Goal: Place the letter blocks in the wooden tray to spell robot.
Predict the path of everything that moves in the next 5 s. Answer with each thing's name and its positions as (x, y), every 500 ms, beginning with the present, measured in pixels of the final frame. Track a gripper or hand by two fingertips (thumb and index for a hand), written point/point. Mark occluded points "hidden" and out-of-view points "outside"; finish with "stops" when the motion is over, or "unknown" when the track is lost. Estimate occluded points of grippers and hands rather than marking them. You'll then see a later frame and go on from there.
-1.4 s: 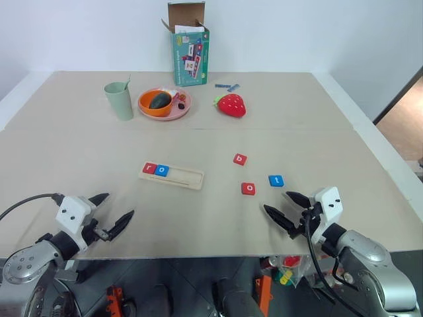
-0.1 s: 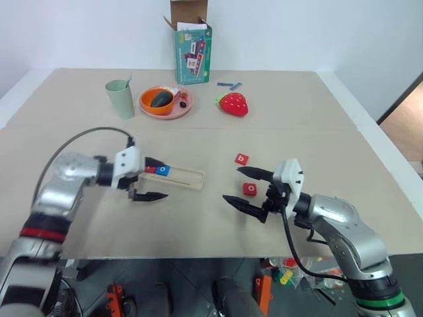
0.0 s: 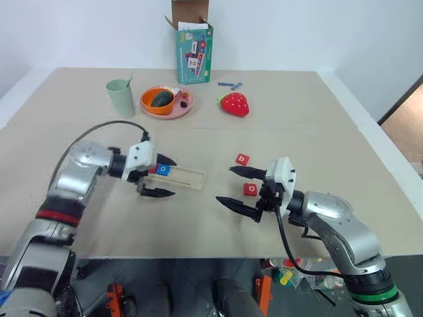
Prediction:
wooden tray: (173, 175) (172, 177) (172, 179) (175, 180) (190, 183) stops
red letter r block: (151, 168) hidden hidden hidden (167, 179) stops
blue letter o block: (163, 170) hidden hidden hidden hidden hidden (180, 182) stops
red letter b block: (243, 159) (242, 159) (241, 159) (243, 160) (244, 160) (242, 160) (241, 159) (240, 159) (243, 159) (239, 159) (216, 177)
left gripper: (177, 165)/(176, 193) (181, 173)/(180, 193) (185, 182)/(184, 193) (191, 184)/(190, 192) (208, 185)/(210, 193) (209, 189)/(210, 197) (204, 178)/(206, 198) (192, 161)/(203, 188) (173, 173)/(193, 196) (174, 174)/(195, 196) (159, 180)/(183, 197)
right gripper: (229, 168)/(215, 197) (228, 173)/(215, 201) (228, 178)/(214, 205) (227, 180)/(214, 207) (227, 181)/(214, 209) (228, 182)/(214, 209) (241, 173)/(226, 197) (249, 143)/(232, 163) (242, 145)/(229, 161) (241, 155)/(234, 163) (216, 171)/(212, 182)

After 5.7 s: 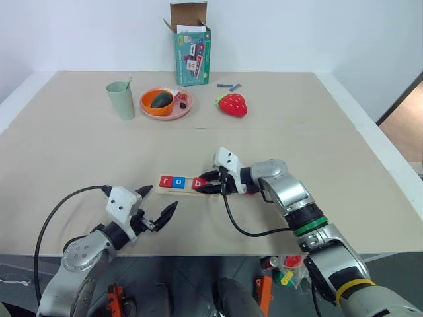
red letter b block: (199, 184) (193, 183) (191, 182) (191, 183) (189, 184) (186, 184) (188, 184) (189, 184) (189, 184) (190, 184) (193, 184)
red letter o block: (249, 188) (249, 188) (249, 188) (250, 189) (247, 188) (243, 185) (219, 182) (203, 182) (202, 184) stops
left gripper: (153, 186)/(178, 201) (156, 186)/(181, 201) (158, 186)/(183, 202) (167, 191)/(190, 211) (182, 197)/(200, 224) (183, 193)/(201, 221) (167, 186)/(189, 207) (160, 184)/(185, 203) (164, 185)/(188, 204) (168, 188)/(191, 208) (182, 196)/(201, 223)
right gripper: (199, 176)/(195, 190) (193, 176)/(189, 189) (190, 176)/(186, 189) (200, 158)/(195, 179) (230, 162)/(224, 186) (241, 175)/(237, 192) (215, 175)/(212, 188) (199, 175)/(196, 188) (198, 176)/(195, 190) (204, 164)/(199, 182) (241, 137)/(227, 154)

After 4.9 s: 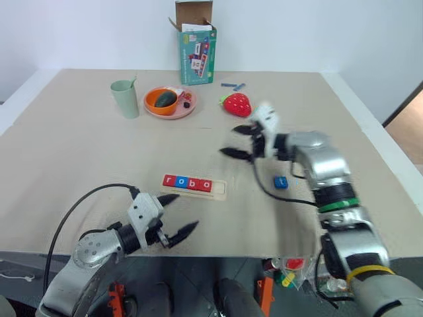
blue letter t block: (281, 182) (276, 180) (275, 180) (248, 185) (238, 186) (238, 186) (239, 186) (239, 187) (239, 187) (235, 185) (225, 183)
left gripper: (180, 195)/(199, 221) (193, 201)/(208, 232) (193, 203)/(208, 234) (192, 204)/(206, 235) (190, 206)/(205, 237) (189, 206)/(204, 236) (190, 204)/(205, 234) (190, 202)/(205, 233) (190, 201)/(206, 232) (190, 202)/(206, 232) (187, 203)/(203, 232)
right gripper: (232, 129)/(219, 150) (278, 169)/(260, 171) (273, 173)/(262, 179) (250, 177)/(239, 184) (246, 169)/(228, 176) (246, 163)/(231, 175) (231, 173)/(231, 193) (233, 174)/(233, 193) (235, 174)/(235, 194) (233, 177)/(232, 191) (224, 176)/(222, 189)
human hand: outside outside outside outside outside outside (5, 199)/(20, 169) (9, 199)/(26, 170) (12, 200)/(32, 172) (6, 206)/(26, 177) outside

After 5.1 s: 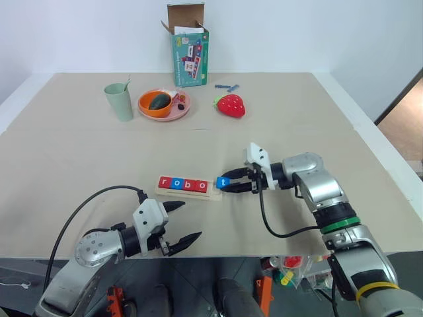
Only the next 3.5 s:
blue letter t block: (223, 182) (216, 187) stops
right gripper: (221, 175)/(220, 189) (214, 181)/(212, 194) (211, 181)/(209, 194) (210, 179)/(208, 192) (211, 179)/(208, 192) (211, 179)/(208, 193) (210, 178)/(207, 199) (211, 178)/(207, 203)

